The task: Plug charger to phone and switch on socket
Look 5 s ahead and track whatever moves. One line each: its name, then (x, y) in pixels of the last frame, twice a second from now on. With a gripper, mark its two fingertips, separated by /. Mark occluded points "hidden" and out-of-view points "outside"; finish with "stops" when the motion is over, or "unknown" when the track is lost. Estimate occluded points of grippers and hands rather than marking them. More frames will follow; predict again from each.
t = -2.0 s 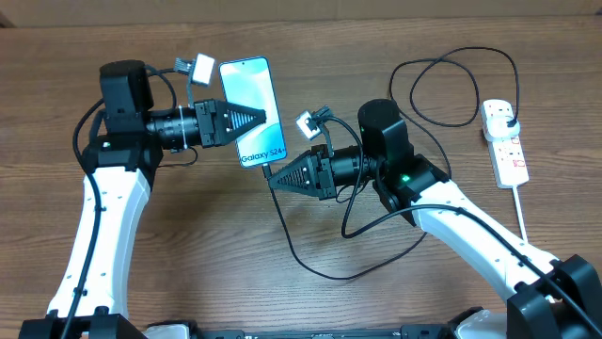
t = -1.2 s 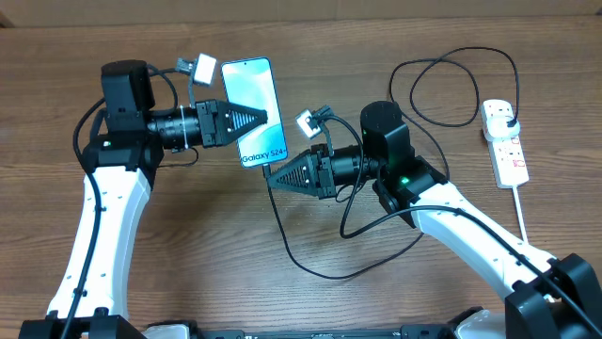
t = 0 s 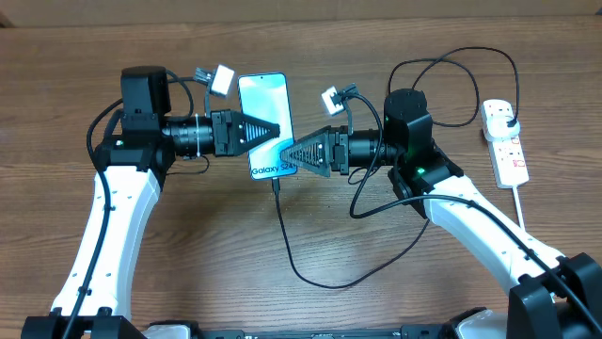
Galaxy smartphone with blue screen: (268, 126) (285, 135) (289, 141) (306, 161) (316, 173) (314, 176) stops
black charger cable: (420, 152) (423, 154) (424, 157) (428, 162) (431, 166) stops
robot's left gripper: (276, 129)/(276, 129) (294, 139)/(294, 139) (273, 129)/(296, 129) (230, 122)/(267, 116) (219, 121)/(259, 114) stops
robot's right gripper: (285, 155)/(290, 149) (289, 162)/(289, 162) (293, 169)/(293, 169) (317, 187)/(317, 187) (317, 195)/(317, 195) (317, 196)/(317, 196) (317, 196)/(317, 196) (316, 195)/(321, 196) (312, 195)/(326, 196) (312, 195)/(326, 196) (301, 190)/(330, 194)

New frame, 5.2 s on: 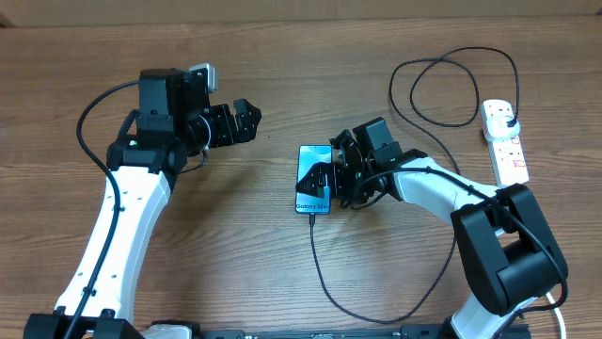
robot's right gripper: (301, 189)/(330, 194) (301, 189)/(331, 193) (306, 183)/(338, 186) (315, 169)/(350, 170) (316, 168)/(352, 170) (319, 172)/(356, 174) (362, 118)/(404, 128) (452, 114)/(493, 137) (514, 118)/(550, 150) (554, 125)/(589, 162) (569, 131)/outside

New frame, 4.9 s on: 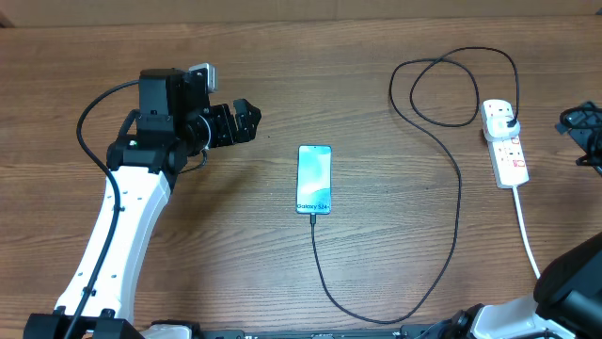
robot's right gripper: (567, 129)/outside (550, 142)/(582, 179) (528, 148)/(556, 182) (519, 145)/(545, 178) (521, 139)/(547, 173) (517, 140)/(543, 173) (518, 140)/(545, 173) (516, 141)/(543, 174) (515, 141)/(545, 173) (515, 141)/(545, 173) (502, 146)/(531, 177)

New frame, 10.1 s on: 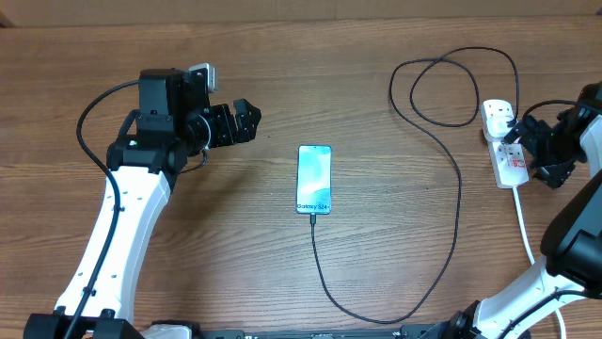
robot's left gripper: (218, 121)/(259, 114) (218, 121)/(258, 114) (218, 121)/(258, 114) (218, 121)/(259, 114) (218, 121)/(258, 114) (218, 121)/(258, 114) (218, 121)/(258, 114) (218, 121)/(259, 114) (218, 121)/(258, 114) (212, 113)/(254, 108) (184, 110)/(234, 107)

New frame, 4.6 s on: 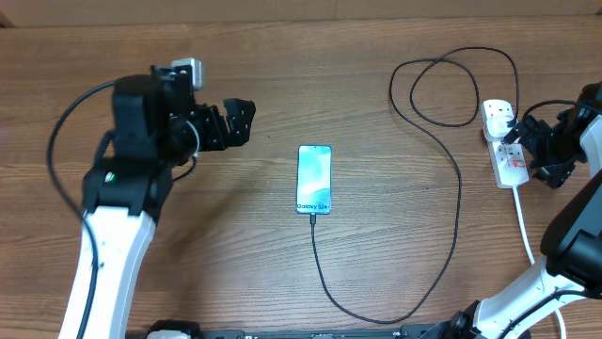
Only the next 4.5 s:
robot's left gripper: (208, 109)/(252, 106) (176, 112)/(227, 107) (175, 159)/(223, 153) (179, 169)/(225, 172) (177, 192)/(222, 192) (162, 200)/(209, 197) stops

